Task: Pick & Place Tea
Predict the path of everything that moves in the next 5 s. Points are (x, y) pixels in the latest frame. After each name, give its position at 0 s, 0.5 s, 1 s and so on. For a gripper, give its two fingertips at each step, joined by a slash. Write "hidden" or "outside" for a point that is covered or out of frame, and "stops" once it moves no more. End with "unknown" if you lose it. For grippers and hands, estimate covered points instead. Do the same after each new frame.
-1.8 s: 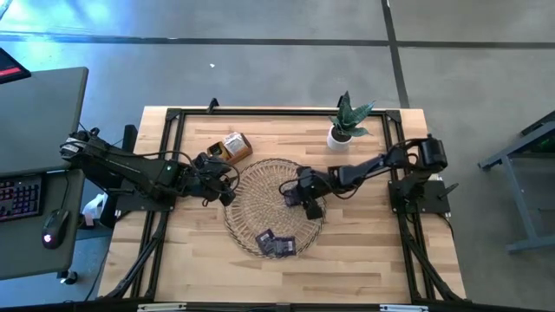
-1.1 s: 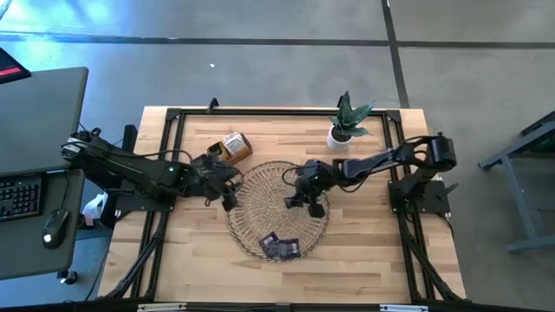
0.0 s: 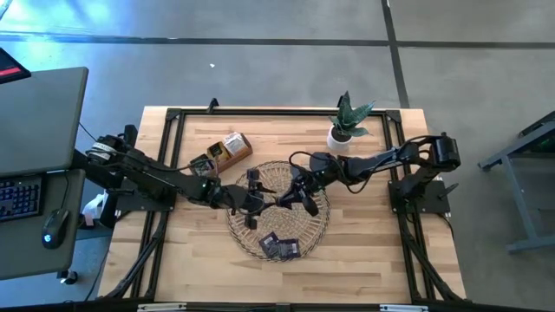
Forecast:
dark purple tea bag: (278, 202) (276, 202) (263, 192) (223, 174) (206, 164) stops
robot's left gripper: (277, 193)/(276, 203) (277, 199)/(277, 200) (267, 192)/(267, 192) (214, 164)/(214, 164) (205, 168)/(205, 168) (202, 166)/(205, 168) (205, 162)/(210, 166) (264, 207)/(265, 213) (272, 238)/(272, 245) (275, 241)/(274, 248) (279, 241)/(279, 248)
robot's right gripper: (281, 202)/(280, 201) (281, 204)/(280, 201) (280, 197)/(279, 190) (284, 185)/(284, 178) (284, 185)/(284, 178) (284, 185)/(284, 178) (283, 192)/(282, 184) (289, 226)/(284, 219) (296, 253)/(292, 245) (293, 247)/(290, 238) (295, 249)/(293, 241)

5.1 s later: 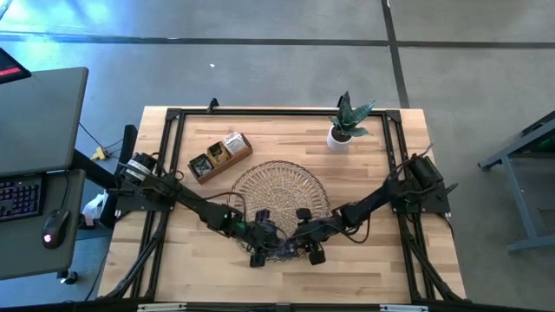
robot's right gripper: (293, 247)/(291, 239) (293, 244)/(293, 243) (291, 244)/(291, 243) (292, 248)/(288, 238) (292, 245)/(292, 244) (291, 247)/(291, 246) stops

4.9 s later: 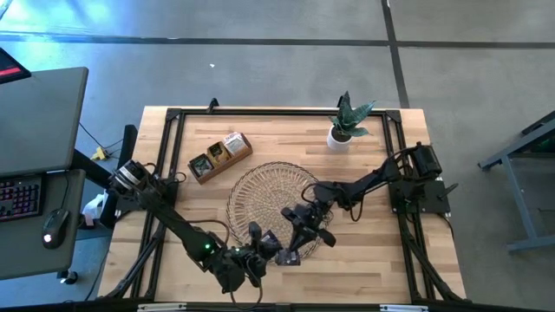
dark purple tea bag: (288, 257) (282, 250) (252, 214) (223, 178) hidden hidden hidden hidden hidden (200, 166) (200, 166)
robot's left gripper: (282, 248)/(282, 249) (279, 241)/(279, 241) (232, 194)/(232, 194) (198, 168)/(198, 168) (199, 174)/(199, 174) (196, 174)/(197, 174) (196, 168)/(199, 172) (187, 154)/(191, 158) (239, 178)/(241, 182) (264, 229)/(264, 231) (276, 240)/(275, 249)
robot's right gripper: (291, 250)/(290, 249) (289, 244)/(284, 239) (283, 213)/(278, 208) (285, 214)/(281, 208) (286, 214)/(282, 209) (286, 214)/(282, 209) (285, 214)/(281, 208) (285, 214)/(281, 208) (284, 226)/(279, 220) (285, 244)/(280, 237) (289, 244)/(286, 236)

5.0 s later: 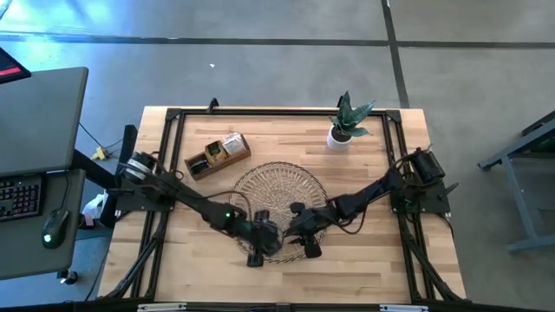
dark purple tea bag: hidden (269, 243) (269, 243) (269, 243) (269, 242) (271, 241) (272, 240) (273, 237) (273, 234) stops
round woven mat: (278, 212) (278, 212) (278, 212) (278, 212) (278, 212) (276, 210) (281, 209) (290, 208) (299, 207) stops
robot's left gripper: (276, 240)/(275, 249) (259, 230)/(259, 241) (245, 243)/(248, 254) (268, 246)/(269, 256) (268, 247)/(267, 257) (267, 242)/(268, 252) (274, 240)/(274, 241) (278, 242)/(278, 243) (276, 239)/(276, 239) (271, 241)/(272, 243) (268, 237)/(270, 245)
robot's right gripper: (289, 244)/(286, 236) (282, 243)/(279, 235) (281, 244)/(278, 236) (286, 242)/(284, 234) (285, 240)/(285, 239) (286, 240)/(286, 240) (285, 249)/(285, 249) (282, 246)/(282, 246) (276, 241)/(276, 241) (279, 238)/(279, 238) (279, 238)/(279, 238)

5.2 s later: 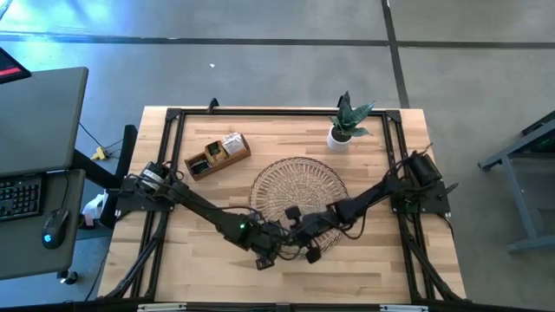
dark purple tea bag: (276, 231) (277, 229) (280, 228) (283, 226) (285, 227) (289, 229) (289, 225) (283, 222) (278, 219) (273, 212) hidden
round woven mat: (299, 207) (300, 205) (293, 200) (282, 197) stops
robot's left gripper: (269, 238)/(271, 246) (269, 238)/(271, 245) (275, 236)/(277, 244) (276, 241)/(277, 248) (272, 226)/(274, 234) (279, 209)/(280, 218) (288, 208)/(288, 215) (289, 208)/(289, 215) (289, 207)/(289, 213) (285, 210)/(285, 211) (260, 187)/(260, 187)
robot's right gripper: (283, 244)/(282, 242) (286, 241)/(282, 231) (285, 235)/(283, 231) (284, 229)/(284, 229) (293, 233)/(293, 233) (298, 230)/(298, 230) (298, 221)/(298, 221) (292, 220)/(292, 220) (290, 216)/(290, 216) (289, 218)/(288, 217) (293, 202)/(293, 201)

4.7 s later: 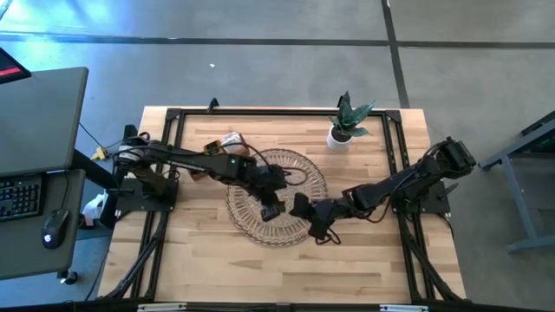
dark purple tea bag: (271, 208) hidden hidden hidden hidden hidden hidden hidden (206, 171) stops
robot's left gripper: (279, 203)/(279, 203) (237, 167)/(237, 167) (205, 152)/(205, 152) (206, 150)/(206, 150) (225, 159)/(225, 159) (229, 161)/(229, 161) (229, 163)/(229, 163) (232, 169)/(234, 173) (237, 168)/(242, 176) (241, 175)/(242, 175) (241, 174)/(242, 176)
robot's right gripper: (290, 214)/(289, 214) (296, 201)/(295, 201) (289, 204)/(289, 203) (263, 162)/(263, 159) (232, 160)/(231, 148) (235, 170)/(233, 163) (234, 166)/(234, 165) (242, 169)/(242, 169) (241, 177)/(241, 177) stops

